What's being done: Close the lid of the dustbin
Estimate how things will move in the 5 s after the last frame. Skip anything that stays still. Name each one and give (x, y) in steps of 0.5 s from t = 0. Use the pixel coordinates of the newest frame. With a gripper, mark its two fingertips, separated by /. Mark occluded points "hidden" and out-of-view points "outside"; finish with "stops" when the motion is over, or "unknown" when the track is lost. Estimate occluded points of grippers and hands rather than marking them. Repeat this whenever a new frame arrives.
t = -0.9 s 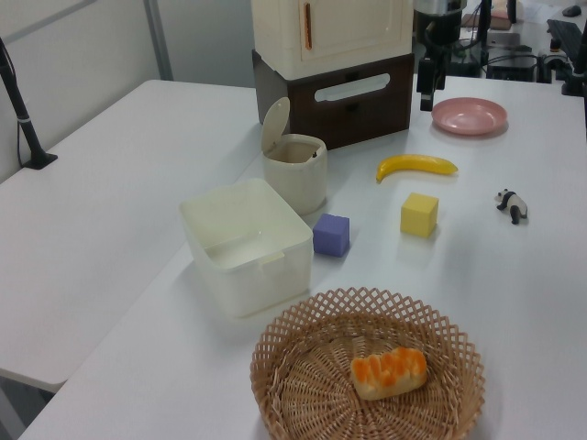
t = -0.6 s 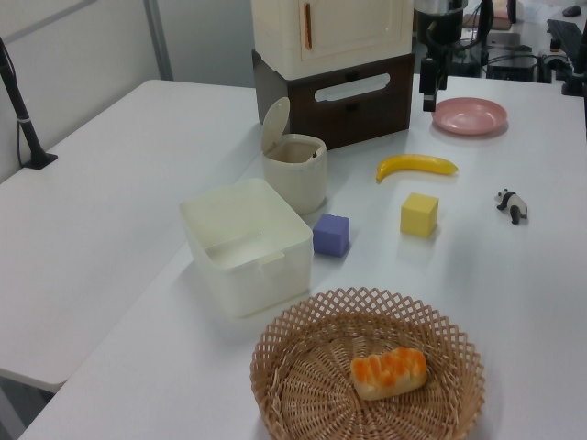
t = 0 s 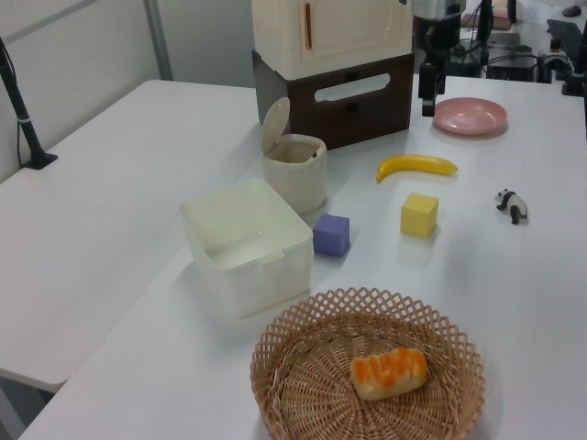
gripper: (438, 96)/(427, 116) (436, 103)/(429, 117) (434, 109)/(431, 115) (433, 109)/(431, 115) (405, 105)/(403, 110) (363, 108)/(361, 111) (320, 112)/(320, 112) (276, 103)/(276, 103) (264, 83)/(263, 84) (265, 86)/(264, 86) (275, 105)/(275, 105)

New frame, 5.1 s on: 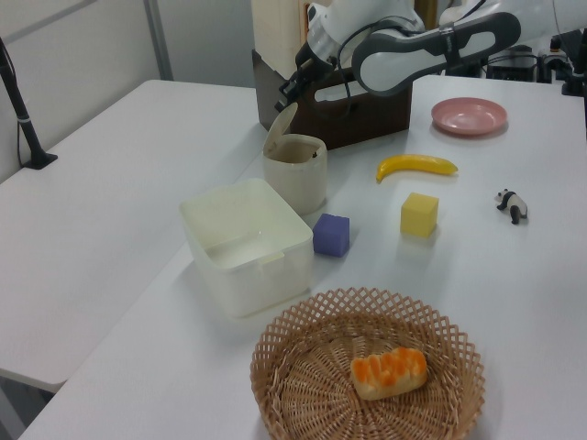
cream dustbin lid: (281, 127) (289, 138) (294, 148) stops
gripper: (280, 110)/(279, 110) (290, 127)/(290, 127) (299, 145)/(299, 145) (299, 147)/(299, 147) (299, 147)/(299, 147) (295, 143)/(295, 143) (293, 110)/(292, 110) (330, 100)/(330, 101) (391, 118)/(390, 120) (431, 90)/(421, 103) (434, 83)/(423, 101)

